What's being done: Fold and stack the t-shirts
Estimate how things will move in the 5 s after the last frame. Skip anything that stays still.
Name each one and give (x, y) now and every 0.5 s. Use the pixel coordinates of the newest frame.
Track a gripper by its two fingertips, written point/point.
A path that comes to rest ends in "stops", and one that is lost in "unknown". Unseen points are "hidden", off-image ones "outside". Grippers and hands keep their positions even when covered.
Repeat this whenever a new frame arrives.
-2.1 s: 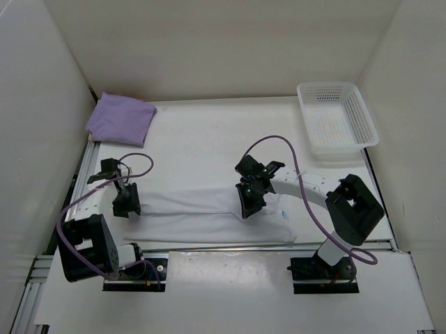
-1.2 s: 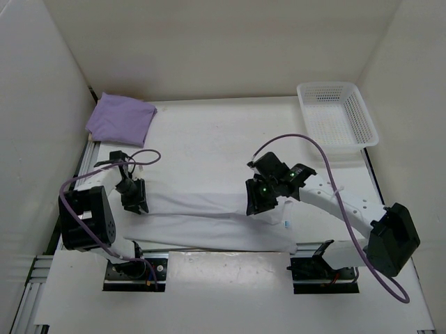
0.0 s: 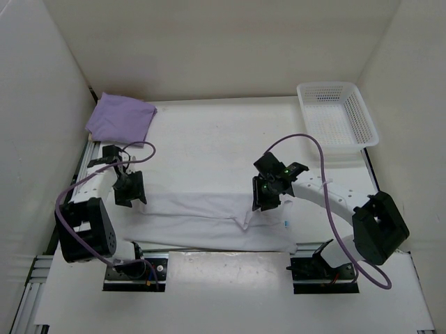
robot's left gripper: (133, 205)/(146, 202) (144, 206)/(145, 206) (142, 202)/(142, 202) (135, 172)/(135, 172) (135, 206)/(135, 206) (130, 209)/(135, 208) (115, 205)/(131, 202) (119, 205)/(135, 202) (120, 208)/(136, 205) (120, 208)/(136, 205) (119, 202)/(136, 200)
robot's right gripper: (253, 209)/(260, 209) (258, 213)/(258, 213) (259, 204)/(259, 204) (269, 173)/(269, 173) (273, 214)/(273, 214) (269, 231)/(272, 231) (266, 224)/(268, 224) (244, 221)/(244, 221) (244, 220)/(244, 220) (270, 232)/(270, 232) (275, 212)/(275, 212)

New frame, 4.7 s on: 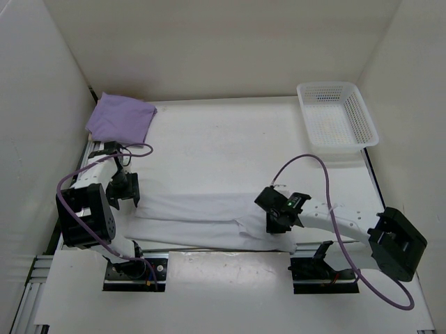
white t-shirt: (213, 222) (215, 222) (212, 211) (209, 198) (202, 186) (200, 186) (210, 167) stops
robot's left gripper: (120, 208)/(136, 205) (124, 193)/(142, 191) (135, 203)/(152, 203) (132, 207)/(151, 207) (127, 202)/(147, 201) (122, 208)/(142, 207) (131, 201)/(151, 200) (153, 198)/(171, 202) (163, 200)/(180, 204) (175, 203)/(175, 203) (170, 207)/(172, 208)
robot's right gripper: (272, 231)/(272, 231) (276, 201)/(276, 201) (283, 206)/(283, 206) (255, 163)/(255, 163) (254, 143)/(261, 144) (256, 156)/(261, 159) (239, 113)/(247, 120) (225, 171)/(239, 173) (211, 215)/(224, 213) (220, 214)/(220, 214) (226, 215)/(226, 215)

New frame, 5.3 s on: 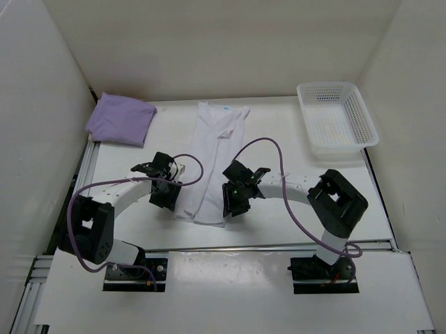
robot's left gripper: (164, 207)/(174, 209) (148, 196)/(160, 197) (136, 195)/(148, 194) (136, 194)/(148, 193) (136, 194)/(148, 193) (136, 194)/(148, 193) (151, 195)/(164, 197) (185, 211)/(195, 222) (185, 212)/(192, 220) (188, 217)/(188, 217) (183, 216)/(183, 216)
robot's right gripper: (224, 215)/(231, 215) (192, 197)/(202, 193) (182, 209)/(186, 206) (185, 209)/(189, 205) (188, 208)/(188, 208) (207, 205)/(208, 204) (224, 217)/(227, 216) (228, 216)/(234, 216) (225, 219)/(232, 219) (226, 222)/(228, 222) (227, 223)/(227, 223)

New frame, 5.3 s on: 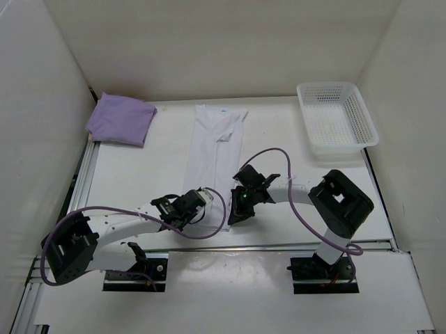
white t-shirt: (213, 168) (212, 169) (211, 170) (211, 170) (211, 168) (212, 161) (212, 153) (212, 148) (208, 144) (201, 141) (201, 141)
robot's left gripper: (179, 218)/(179, 218) (174, 218)/(184, 230) (167, 179)/(181, 186) (165, 223)/(176, 225) (175, 222)/(181, 223) (186, 222)/(186, 222) (183, 176)/(183, 176) (190, 146)/(190, 146) (180, 135)/(190, 134) (180, 125)/(197, 126) (172, 131)/(189, 131)
robot's right gripper: (229, 223)/(229, 223) (229, 224)/(231, 224) (229, 227)/(236, 227) (225, 229)/(231, 230) (228, 230)/(228, 230) (227, 222)/(227, 222) (228, 166)/(228, 166) (235, 145)/(235, 145) (237, 139)/(245, 142) (228, 158)/(236, 159) (223, 151)/(227, 153)

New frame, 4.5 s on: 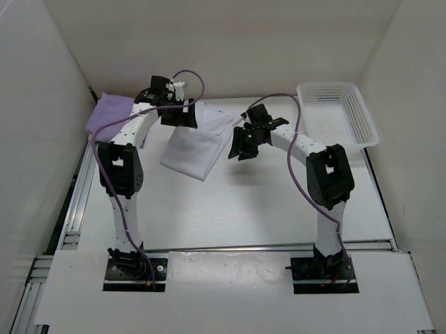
white t-shirt: (201, 141) (201, 141) (201, 141) (201, 141) (201, 142) (202, 142) (203, 142) (203, 143) (204, 147) (206, 161) (210, 182)
robot's left gripper: (179, 126)/(196, 127) (172, 131)/(189, 131) (172, 131)/(189, 131) (173, 132)/(190, 132) (172, 131)/(189, 131) (166, 125)/(183, 125) (159, 156)/(176, 153) (167, 159)/(170, 158) (172, 169)/(172, 169) (171, 185)/(171, 185) (178, 181)/(178, 181)
robot's right gripper: (230, 157)/(238, 159) (223, 153)/(228, 154) (215, 136)/(222, 138) (218, 140)/(218, 140) (223, 142)/(223, 142) (220, 140)/(229, 142) (218, 148)/(229, 150) (199, 178)/(210, 181) (206, 183)/(206, 183) (222, 194)/(222, 194) (234, 203)/(234, 203)

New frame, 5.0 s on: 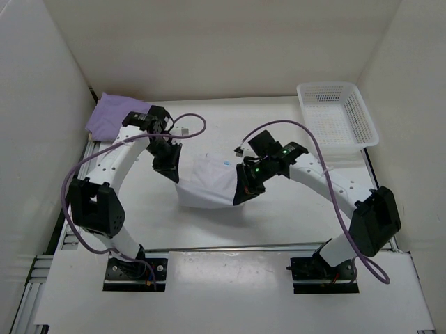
white t-shirt: (210, 182) (222, 179) (222, 178) (215, 175) (213, 173) (213, 173) (213, 173) (213, 173) (214, 173) (214, 181) (215, 197)
robot's left gripper: (178, 181)/(178, 181) (198, 153)/(198, 153) (199, 152)/(199, 152) (191, 150)/(191, 150) (180, 149)/(192, 147) (191, 151)/(196, 150) (192, 153)/(198, 151) (172, 144)/(188, 142) (187, 186)/(195, 185) (190, 196)/(190, 196) (179, 209)/(191, 208)
robot's right gripper: (234, 203)/(234, 203) (249, 181)/(249, 181) (249, 166)/(249, 166) (247, 149)/(253, 154) (233, 159)/(242, 160) (232, 153)/(238, 154) (229, 154)/(236, 155) (238, 167)/(248, 169) (232, 184)/(239, 186) (238, 196)/(238, 196) (239, 213)/(247, 213)

